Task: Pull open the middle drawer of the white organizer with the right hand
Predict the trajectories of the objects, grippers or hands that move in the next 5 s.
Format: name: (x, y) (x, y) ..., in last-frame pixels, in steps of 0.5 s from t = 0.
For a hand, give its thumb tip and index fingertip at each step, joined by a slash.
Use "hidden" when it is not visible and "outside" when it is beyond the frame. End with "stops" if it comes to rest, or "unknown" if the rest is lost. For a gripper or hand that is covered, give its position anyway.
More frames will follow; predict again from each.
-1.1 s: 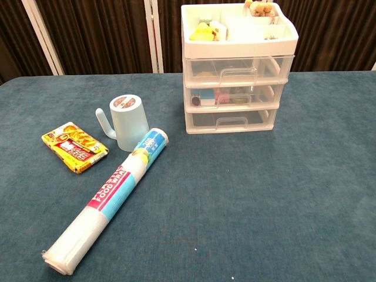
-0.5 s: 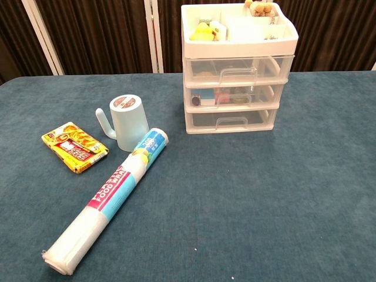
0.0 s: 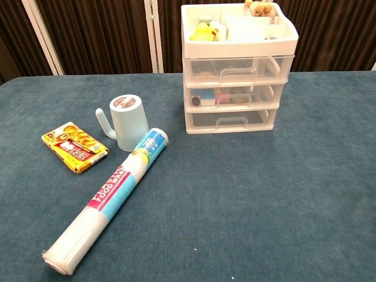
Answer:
white drawer organizer: (234, 67) (234, 67) (234, 67) (234, 67) (234, 67) (231, 68) (227, 70) stops
clear plastic drawer with small round items: (236, 68) (236, 68) (236, 68) (236, 68) (235, 68) (232, 69) (227, 72) (226, 72) stops
right robot hand: outside (325, 89)/(304, 64) (262, 89)/(254, 74) (236, 90)/(234, 79) (226, 87)/(222, 81) (220, 89)/(213, 85) (215, 94)/(204, 92) (217, 99)/(203, 93) (251, 81)/(236, 62) (264, 79)/(249, 64) (259, 76)/(244, 77)

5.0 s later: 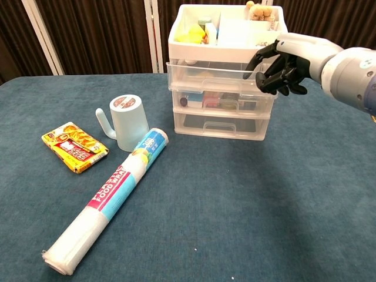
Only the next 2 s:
clear plastic drawer with small round items: (226, 75) (226, 78) (227, 85) (229, 93) (229, 93)
right robot hand: (259, 76)/(244, 77) (260, 78)/(245, 80) (269, 84)/(251, 86) (278, 102)/(256, 92) (294, 106)/(283, 43)

